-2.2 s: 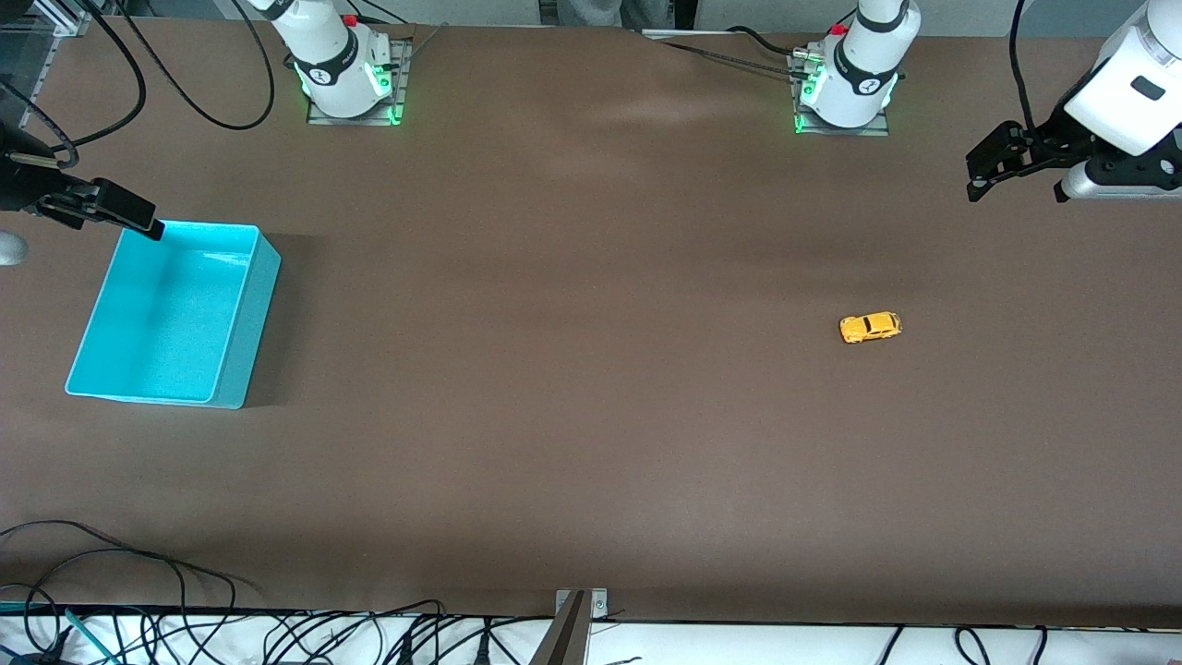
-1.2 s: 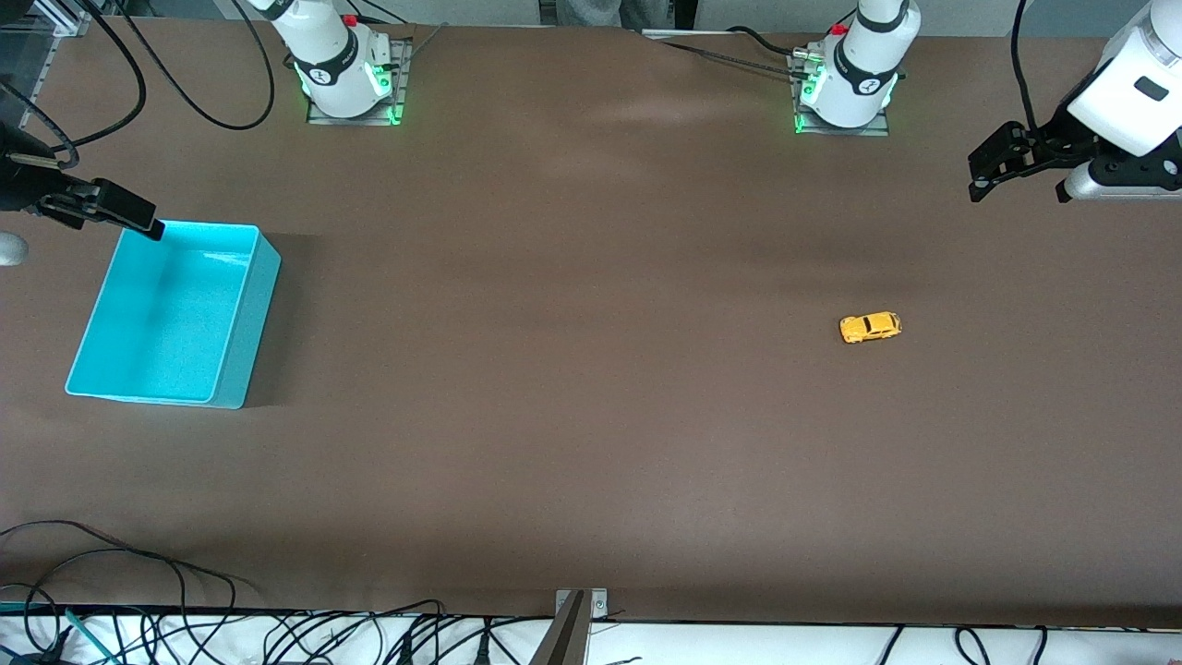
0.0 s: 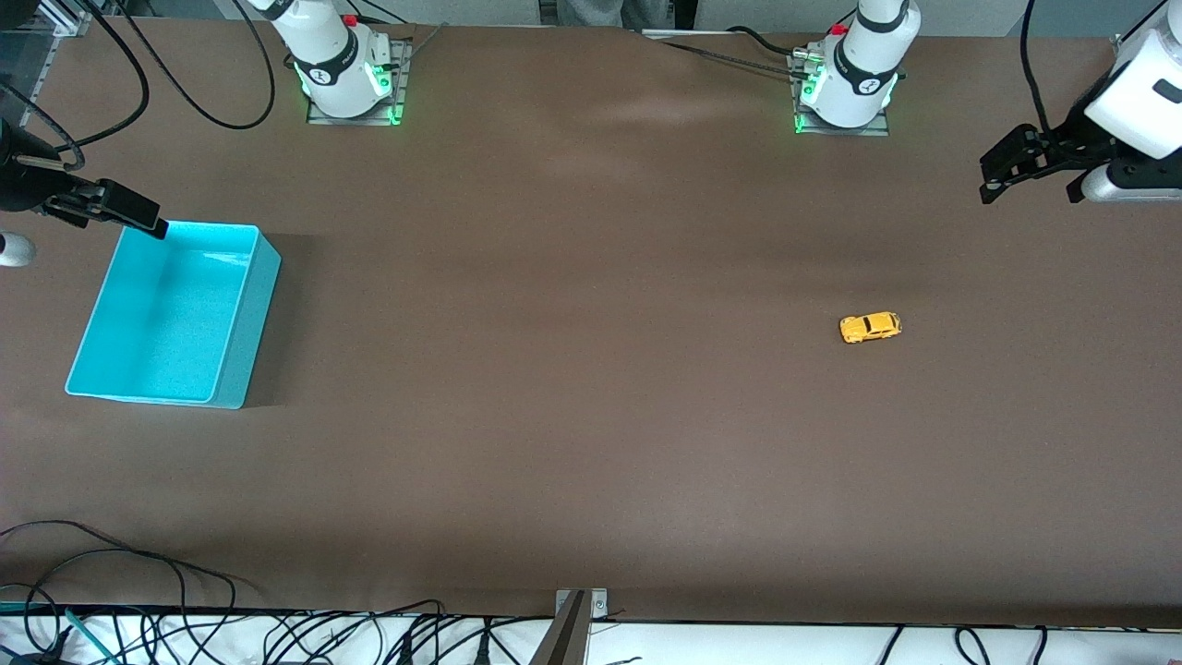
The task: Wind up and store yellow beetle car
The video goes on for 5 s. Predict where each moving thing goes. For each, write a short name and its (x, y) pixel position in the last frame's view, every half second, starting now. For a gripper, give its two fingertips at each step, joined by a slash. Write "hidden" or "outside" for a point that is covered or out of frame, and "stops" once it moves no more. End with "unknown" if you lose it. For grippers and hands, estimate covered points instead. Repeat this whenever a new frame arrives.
robot's left gripper: (986, 195)/(1066, 194) (1004, 200)/(1083, 197) (1003, 201)/(1082, 197) (1002, 200)/(1081, 197) (997, 199)/(1077, 197) (997, 199)/(1077, 197) (998, 200)/(1078, 197) (1000, 200)/(1080, 197) (982, 205)/(1061, 203) (1006, 210)/(1084, 206) (1005, 213)/(1080, 209)

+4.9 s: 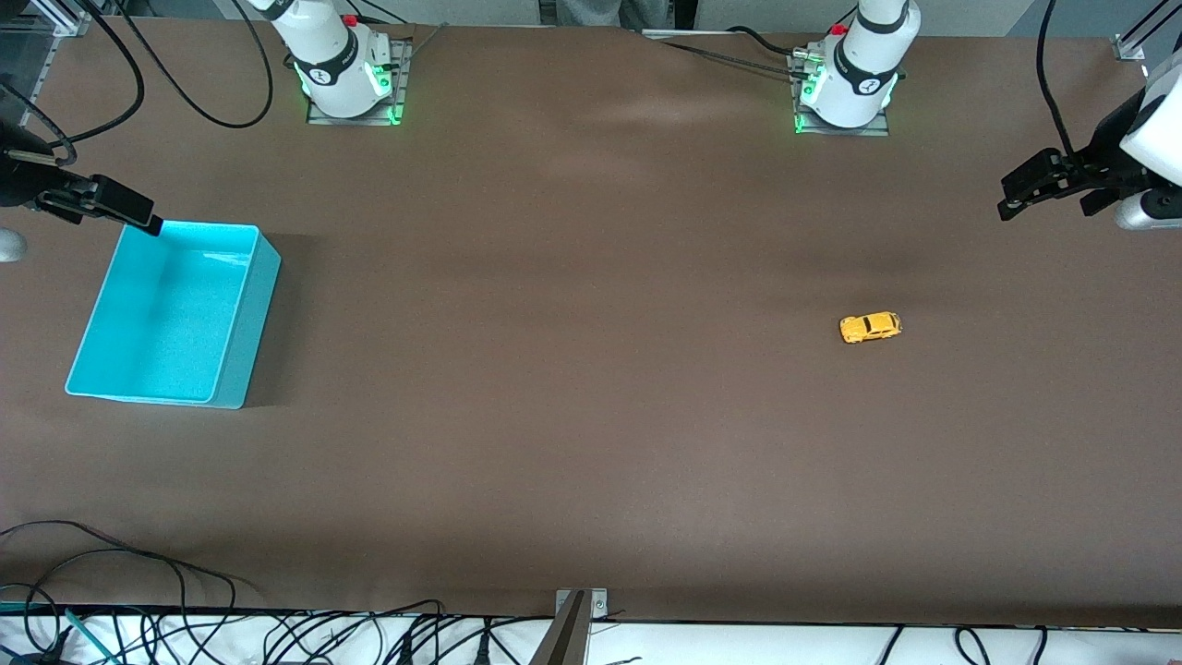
robot's left gripper: (1005, 211)/(1081, 207) (1017, 235)/(1090, 227) (1014, 233)/(1088, 227) (1018, 230)/(1093, 221) (1021, 228)/(1095, 219) (990, 270)/(1049, 243) (953, 306)/(983, 259) (922, 319)/(931, 269) (889, 333)/(891, 285) (891, 346)/(889, 299) (882, 352)/(875, 306)

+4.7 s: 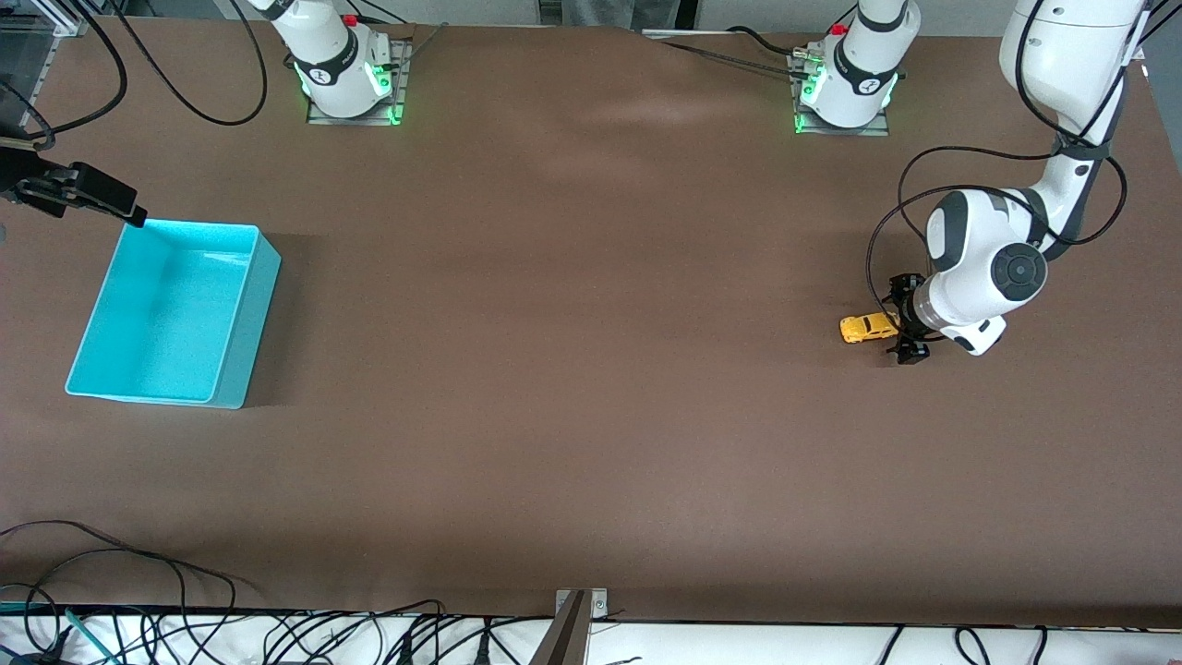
yellow toy beetle car: (870, 327) (870, 327) (870, 329) (857, 327) (854, 323) (882, 331) (908, 337) (911, 338) (878, 339) (772, 340) (614, 341)
robot's left gripper: (890, 350)/(885, 304) (878, 351)/(871, 307) (871, 340)/(868, 318) (859, 338)/(857, 316) (853, 334)/(852, 312) (880, 338)/(879, 316) (912, 348)/(911, 326) (919, 349)/(918, 327) (922, 368)/(922, 324) (933, 374)/(934, 325) (947, 370)/(947, 320)

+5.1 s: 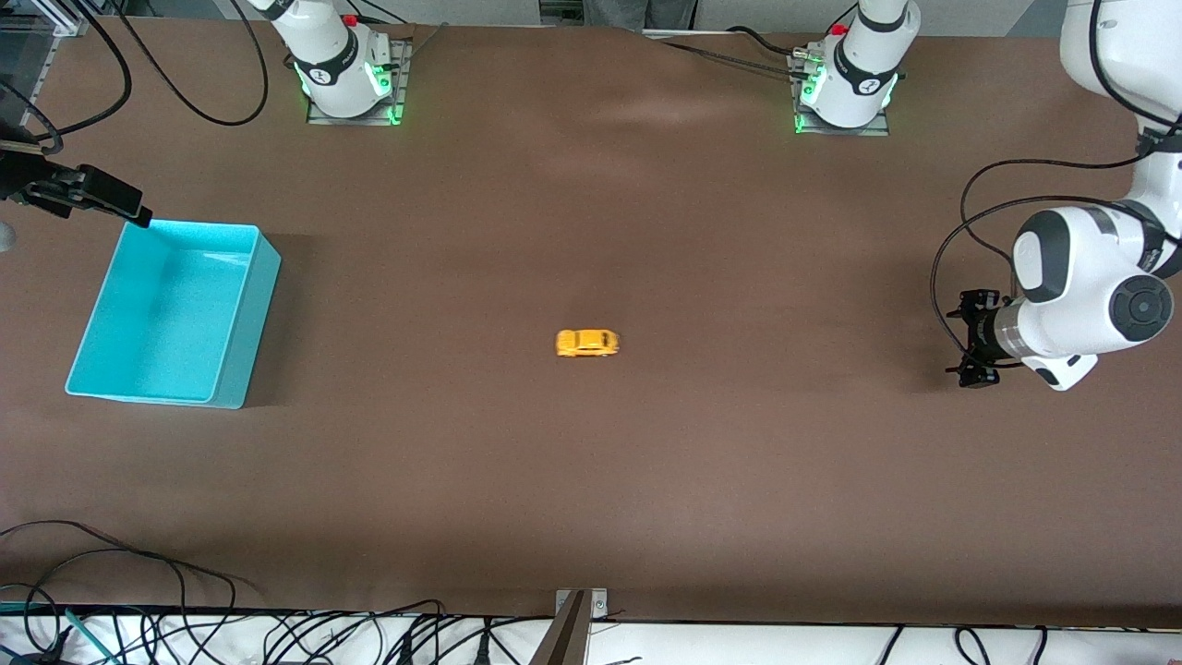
yellow toy beetle car: (587, 342) (476, 345) (440, 345) (427, 345) stops
robot's left gripper: (951, 368)/(952, 317) (993, 339)/(1004, 285) (1026, 250)/(1075, 207) (1054, 172)/(1133, 145) (1070, 145)/(1157, 139) (1044, 147)/(1121, 149) (1028, 183)/(1102, 186) (1032, 194)/(1108, 203) (1022, 192)/(1102, 203) stops
robot's right gripper: (72, 211)/(145, 219) (87, 214)/(158, 222) (144, 246)/(211, 247) (208, 300)/(264, 264) (284, 337)/(309, 281) (359, 330)/(366, 275) (404, 341)/(401, 292) (411, 355)/(408, 308) (408, 368)/(410, 322) (415, 371)/(417, 326) (424, 361)/(425, 340)

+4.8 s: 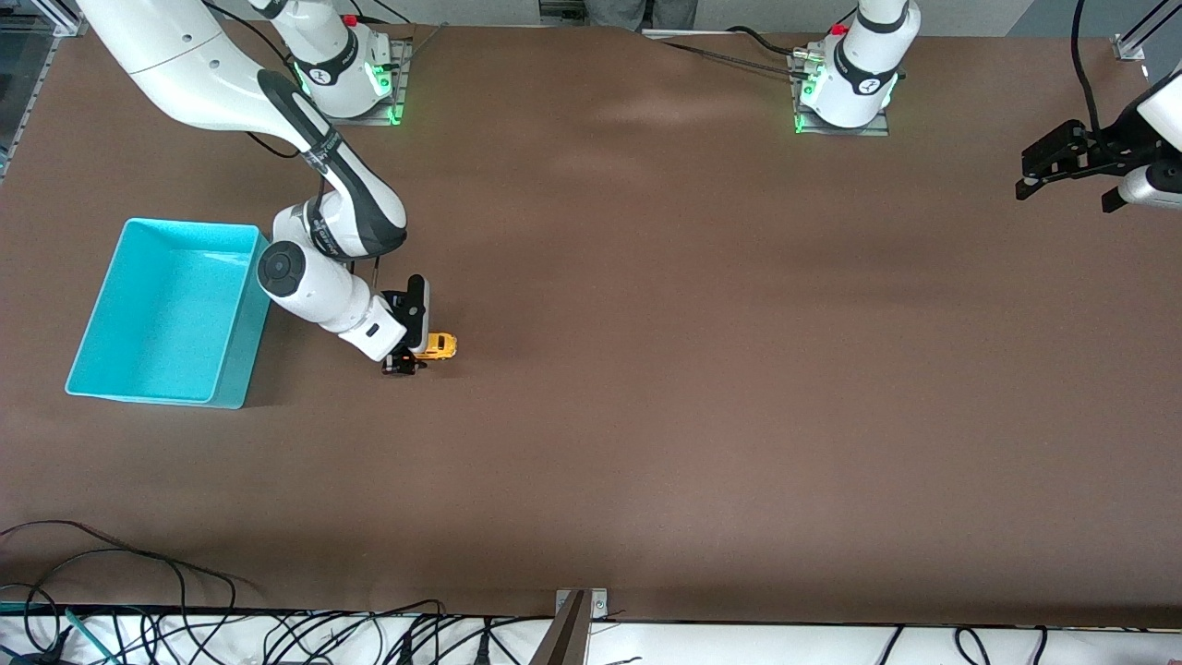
yellow toy beetle car: (427, 345) (422, 351) (288, 332) (237, 328) (187, 324) stops
robot's right gripper: (421, 366)/(423, 335) (417, 362)/(418, 340) (274, 345)/(278, 320) (127, 329)/(140, 306) (164, 331)/(176, 310) (178, 336)/(190, 316) (177, 336)/(190, 315) (128, 359)/(158, 319) (57, 315)/(106, 282) (16, 260)/(88, 256) outside/(80, 236)

